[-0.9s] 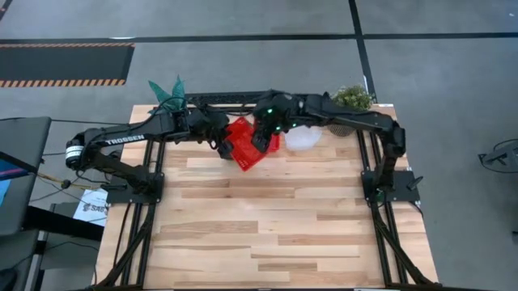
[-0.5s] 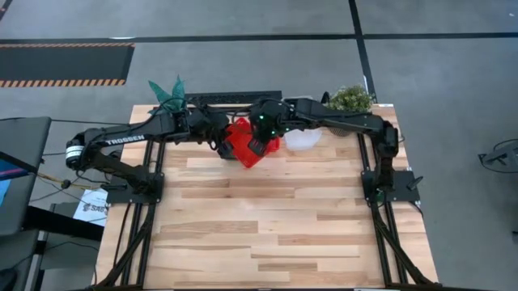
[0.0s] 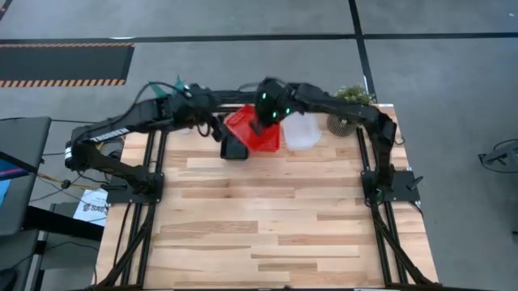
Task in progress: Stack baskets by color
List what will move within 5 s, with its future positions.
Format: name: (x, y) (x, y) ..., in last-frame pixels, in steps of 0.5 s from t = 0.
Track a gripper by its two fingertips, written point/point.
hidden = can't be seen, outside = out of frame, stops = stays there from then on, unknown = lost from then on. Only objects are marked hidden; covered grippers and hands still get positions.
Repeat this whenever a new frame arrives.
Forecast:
red plastic basket: (251, 127) (255, 116) (264, 122) (268, 126) (268, 127) (266, 129) stops
robot's left gripper: (224, 106)/(229, 113) (190, 83)/(200, 92) (182, 82)/(190, 89) (183, 82)/(191, 90) (183, 82)/(191, 90) (183, 82)/(191, 90) (176, 82)/(184, 89) (176, 86)/(184, 93) (144, 98)/(151, 106) (168, 137)/(171, 145) (182, 143)/(184, 151)
robot's right gripper: (258, 121)/(259, 121) (265, 116)/(265, 116) (273, 124)/(273, 124) (280, 126)/(281, 126) (276, 125)/(279, 125) (270, 124)/(278, 124) (266, 122)/(275, 120) (269, 123)/(275, 122) (318, 123)/(321, 116) (335, 145)/(337, 139) (330, 152)/(332, 147)

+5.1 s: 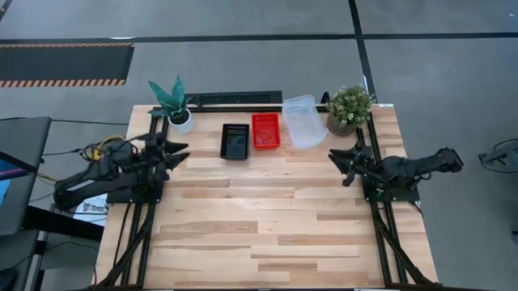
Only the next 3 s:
robot's left gripper: (188, 146)/(189, 153) (201, 155)/(202, 162) (202, 160)/(203, 167) stops

